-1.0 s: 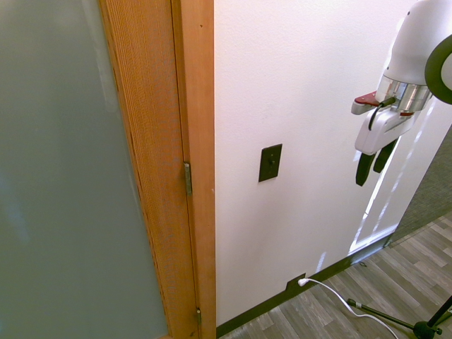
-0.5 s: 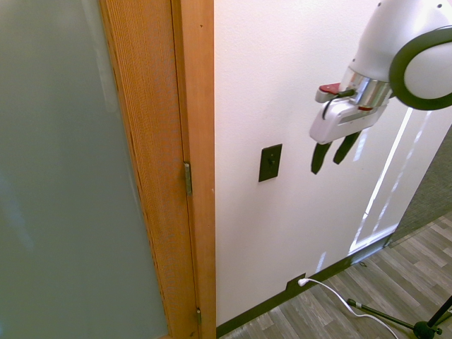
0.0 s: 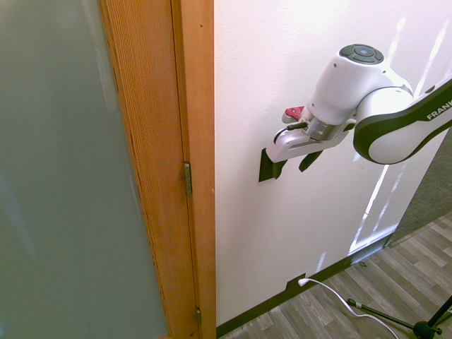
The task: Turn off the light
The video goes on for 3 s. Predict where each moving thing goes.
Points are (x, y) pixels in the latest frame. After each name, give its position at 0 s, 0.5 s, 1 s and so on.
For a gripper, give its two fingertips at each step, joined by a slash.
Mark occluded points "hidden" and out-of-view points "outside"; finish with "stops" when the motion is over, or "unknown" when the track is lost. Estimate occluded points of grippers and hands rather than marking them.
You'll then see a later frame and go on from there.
robot gripper: (275, 178)/(301, 171) (261, 169)/(285, 161) (266, 167)/(281, 162) (271, 166)/(278, 163) (272, 166)/(275, 164) (272, 169)/(274, 168) (271, 173)/(273, 171)

